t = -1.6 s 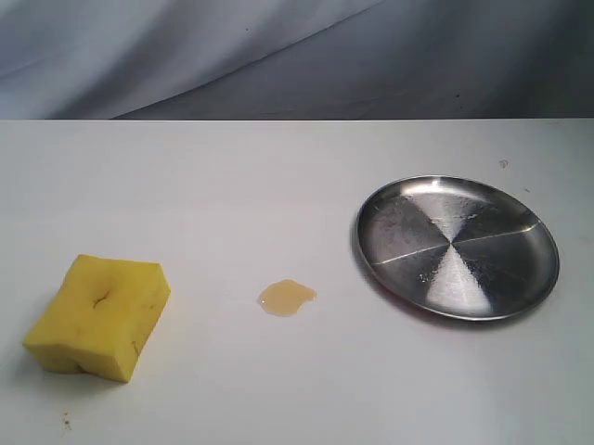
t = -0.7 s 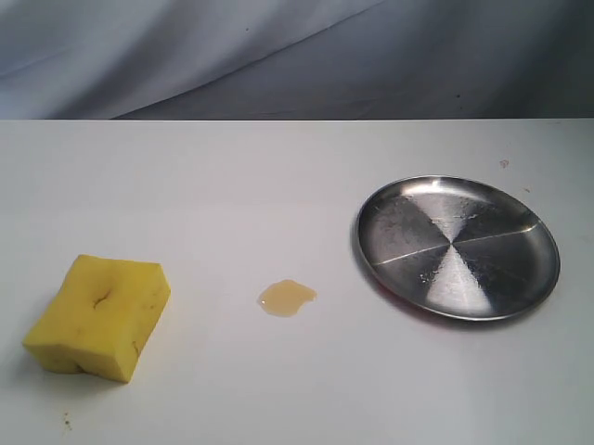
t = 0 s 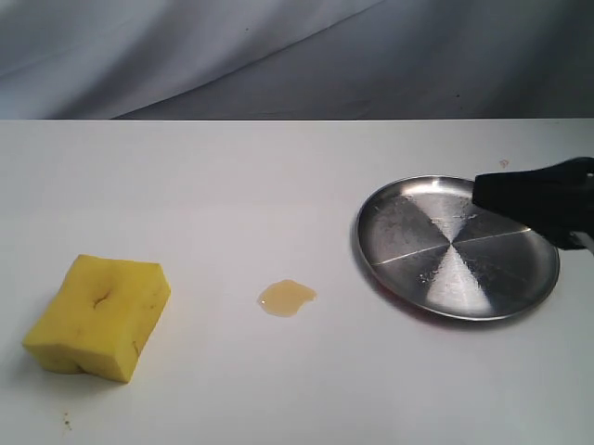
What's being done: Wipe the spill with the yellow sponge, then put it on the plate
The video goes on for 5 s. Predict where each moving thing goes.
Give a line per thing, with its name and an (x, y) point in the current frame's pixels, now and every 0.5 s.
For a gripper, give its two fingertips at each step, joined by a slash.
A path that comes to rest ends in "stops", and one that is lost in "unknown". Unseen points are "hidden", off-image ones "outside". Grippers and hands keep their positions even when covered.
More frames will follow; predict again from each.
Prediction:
yellow sponge: (97, 317) (97, 317) (97, 317) (104, 313) (121, 304) (212, 295) (309, 301) (264, 270) (222, 274) (255, 319) (306, 312)
robot's right gripper: (481, 186)/(481, 186) (194, 243)/(194, 243) (74, 306)/(116, 285) (81, 343)/(161, 319) (120, 326)/(129, 323) (226, 289)/(233, 283) (325, 320)/(332, 316) (271, 277)/(276, 274) (227, 290)/(233, 286) (253, 354)/(258, 350) (365, 323)/(371, 320)

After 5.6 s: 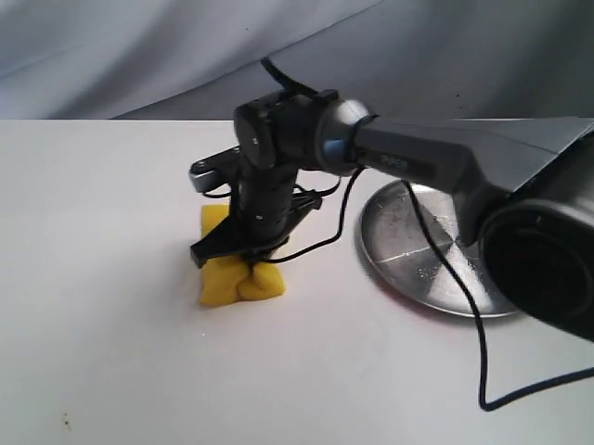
yellow sponge: (239, 256) (215, 363) (307, 295) (270, 293) (265, 293) (372, 216) (453, 165) (456, 217) (459, 221) stops
robot's right gripper: (246, 268)/(251, 266) (229, 372)/(234, 367) (343, 311)/(348, 309) (257, 274)/(262, 272) (269, 319)/(274, 316) (383, 208)/(389, 205) (488, 179)/(494, 177) (442, 216)/(500, 206) (500, 157)/(539, 157) outside outside

